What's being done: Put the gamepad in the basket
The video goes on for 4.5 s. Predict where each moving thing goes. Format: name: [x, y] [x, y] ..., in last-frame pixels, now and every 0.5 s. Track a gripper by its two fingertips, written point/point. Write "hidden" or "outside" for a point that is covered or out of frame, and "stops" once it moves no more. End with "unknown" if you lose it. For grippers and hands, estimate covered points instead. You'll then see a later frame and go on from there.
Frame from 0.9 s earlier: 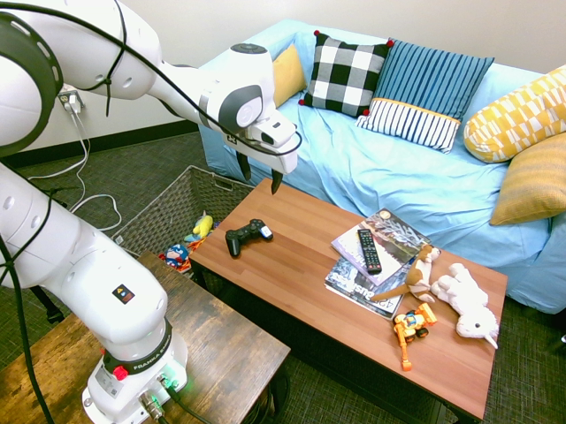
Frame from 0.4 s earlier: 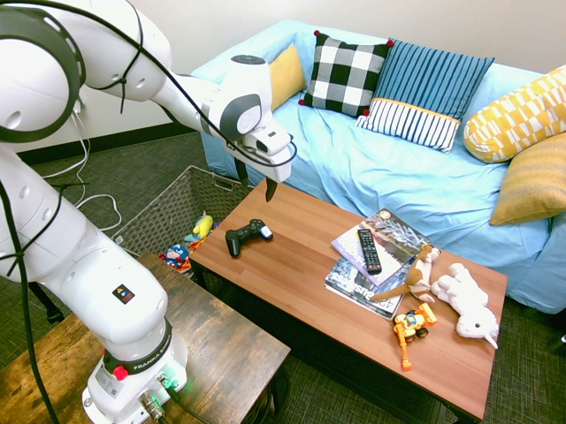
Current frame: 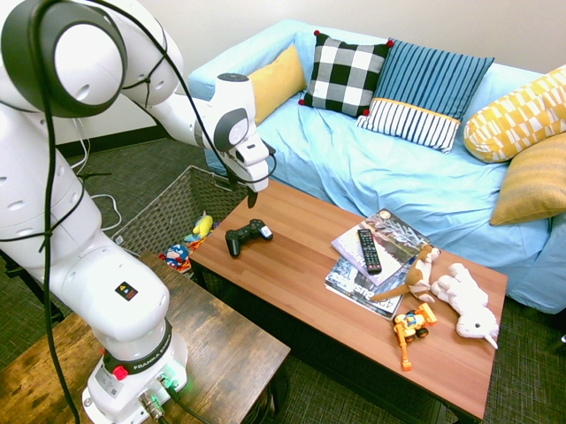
black gamepad: [249, 236] [249, 236] [249, 236] [243, 234] [238, 231] [224, 224] [193, 208] [175, 202] [176, 229] [179, 235]
gripper: [251, 205]/[236, 189] [245, 223]/[234, 208] [250, 239]/[241, 224] [250, 243]/[242, 228] [250, 245]/[241, 231] [223, 219]/[215, 210] [186, 196]/[177, 190] [180, 203]/[171, 198] [179, 228]/[172, 223] [182, 235]/[175, 230]

